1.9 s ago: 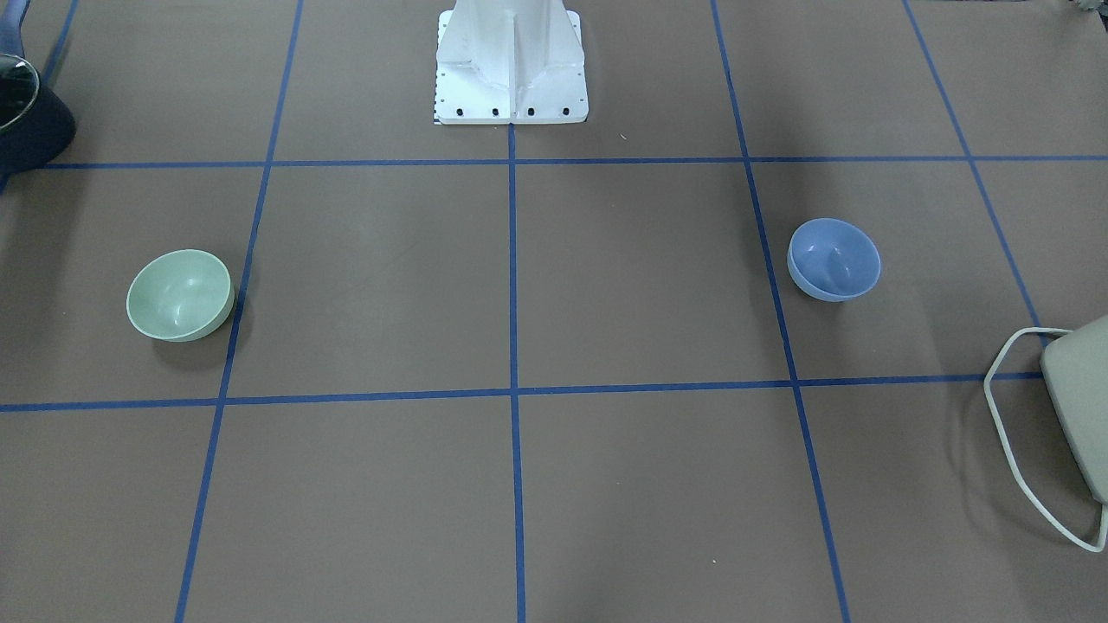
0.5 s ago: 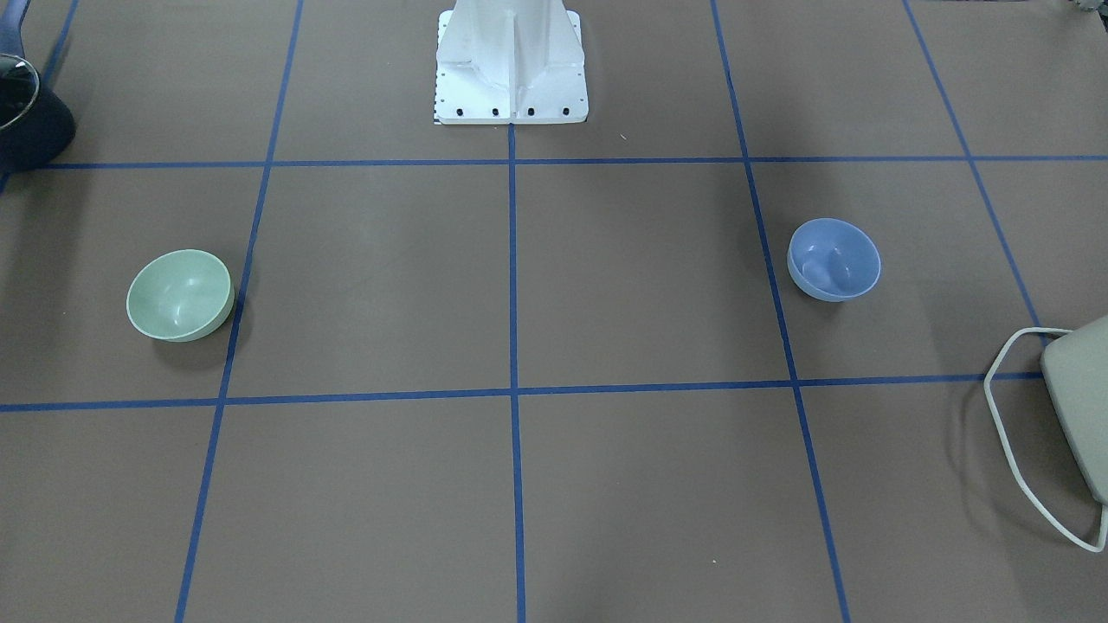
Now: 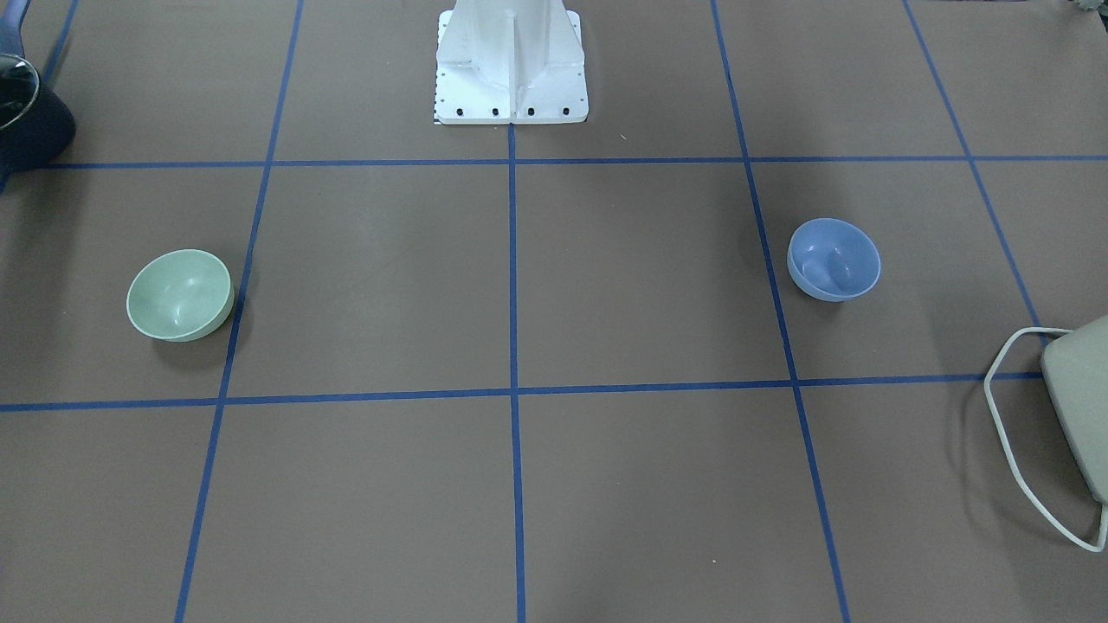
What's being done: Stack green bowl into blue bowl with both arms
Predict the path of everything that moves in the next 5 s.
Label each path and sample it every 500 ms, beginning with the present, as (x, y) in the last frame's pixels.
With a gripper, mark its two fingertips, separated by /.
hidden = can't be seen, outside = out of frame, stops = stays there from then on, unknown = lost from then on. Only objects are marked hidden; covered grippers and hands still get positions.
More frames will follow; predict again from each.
blue bowl: (834, 260) (834, 260) (834, 259) (831, 257) (829, 255) (780, 257) (684, 261) (557, 265) (522, 268) (515, 272) (513, 277)
robot's left gripper: outside (1085, 257)/(1018, 219) (959, 268)/(900, 248) (920, 269)/(862, 254) (884, 271)/(863, 265) (841, 259)/(839, 259) (729, 275)/(726, 275) (591, 275)/(589, 275) (562, 279)/(560, 279) (557, 288)/(554, 287) (565, 297)/(545, 290)

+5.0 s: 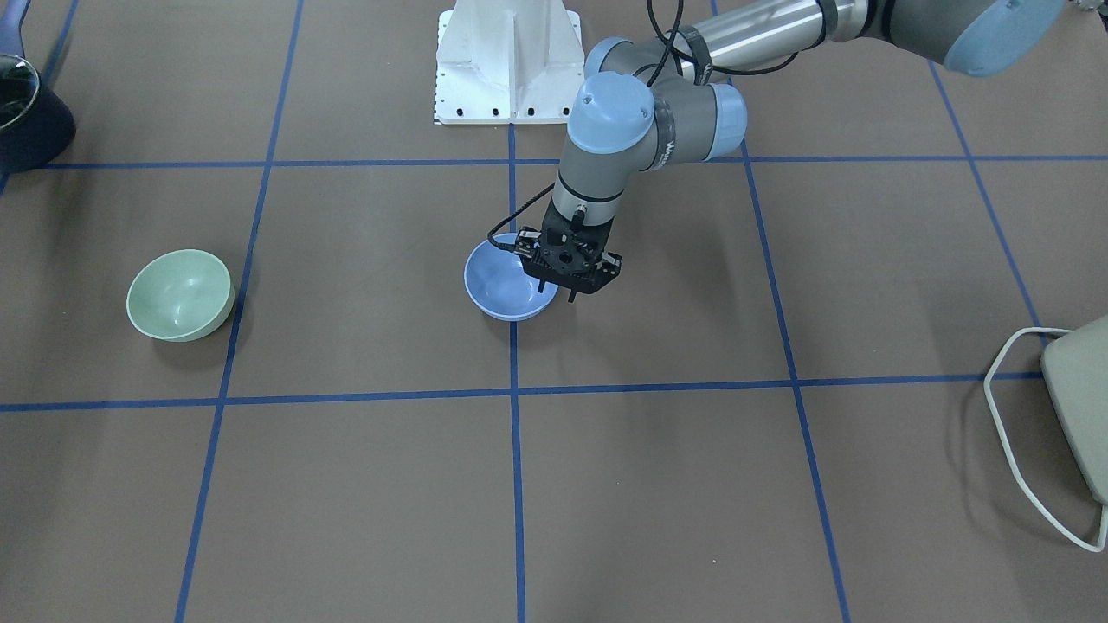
green bowl: (180, 296) (180, 296) (180, 296) (180, 296) (180, 296) (186, 290) (256, 286) (335, 284) (399, 280) (456, 273) (514, 267)
robot's left gripper: (566, 297)/(544, 290) (672, 296)/(608, 276) (966, 300)/(885, 275) outside outside outside outside outside stops
robot's right gripper: outside (2, 270)/outside (99, 281)/(28, 294) (157, 279)/(90, 293) (164, 292)/(108, 304) (146, 301)/(137, 303) (167, 308)/(164, 309) (282, 300)/(278, 300) (442, 267)/(439, 267) (476, 268)/(473, 268) (474, 270)/(471, 270)

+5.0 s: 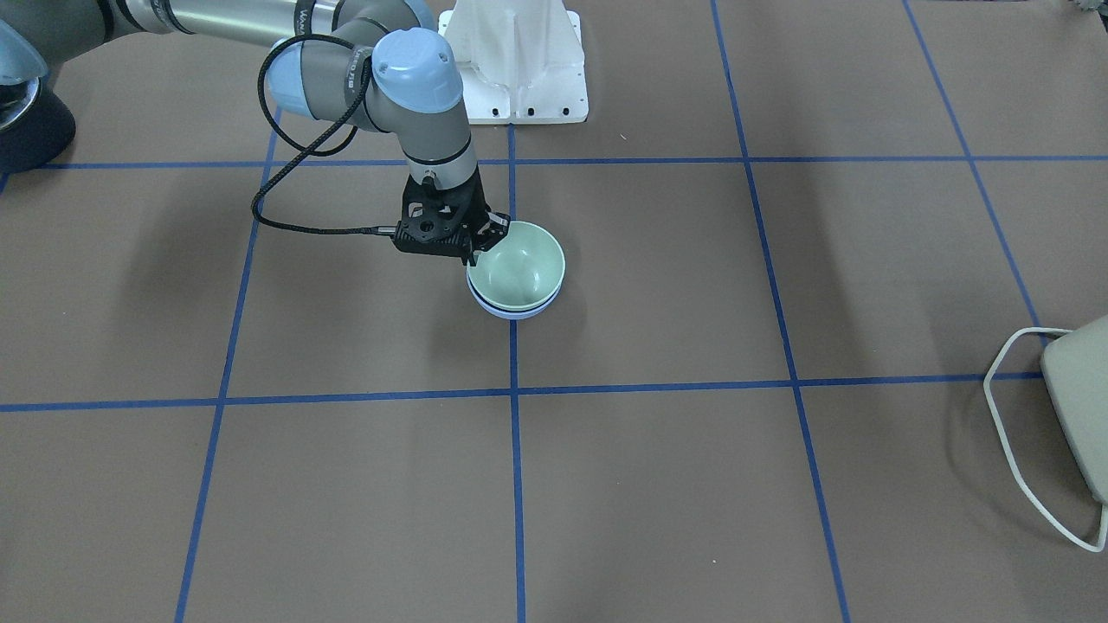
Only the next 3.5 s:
robot's right gripper: (474, 270)/(471, 270) (474, 272)/(471, 272) (483, 278)/(457, 276) (446, 312)/(379, 305) (226, 367)/(144, 370) outside outside outside

